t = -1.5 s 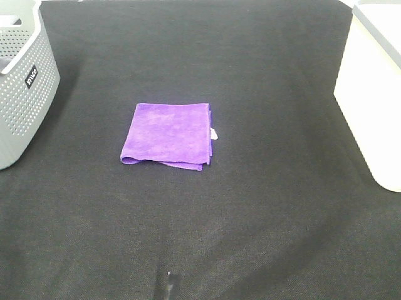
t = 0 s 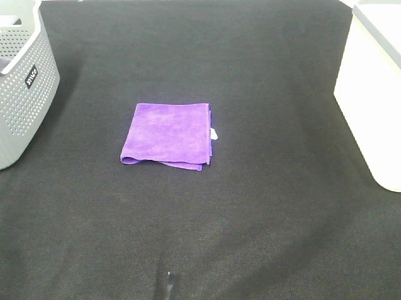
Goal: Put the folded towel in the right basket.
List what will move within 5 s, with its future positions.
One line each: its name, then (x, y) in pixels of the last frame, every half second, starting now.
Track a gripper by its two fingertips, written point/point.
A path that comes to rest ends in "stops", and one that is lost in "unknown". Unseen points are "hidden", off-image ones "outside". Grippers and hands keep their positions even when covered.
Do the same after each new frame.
folded purple towel: (169, 135) (169, 135) (169, 135) (169, 135) (169, 135) (169, 135) (169, 135) (169, 135) (168, 135) (164, 136) (160, 136)
black robot gripper: outside outside outside outside outside outside (241, 39)/(296, 54) (213, 78)/(260, 95) (186, 112)/(225, 130) (158, 120)/(197, 132) (159, 135)/(169, 136)

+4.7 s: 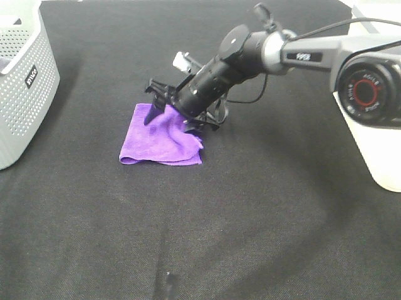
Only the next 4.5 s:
folded purple towel: (162, 136) (203, 96) (305, 20) (399, 11) hidden hidden hidden hidden hidden hidden
black robot gripper: (145, 124)/(184, 133) (159, 135)/(169, 136) outside outside outside (378, 11)/(400, 2) outside outside outside outside

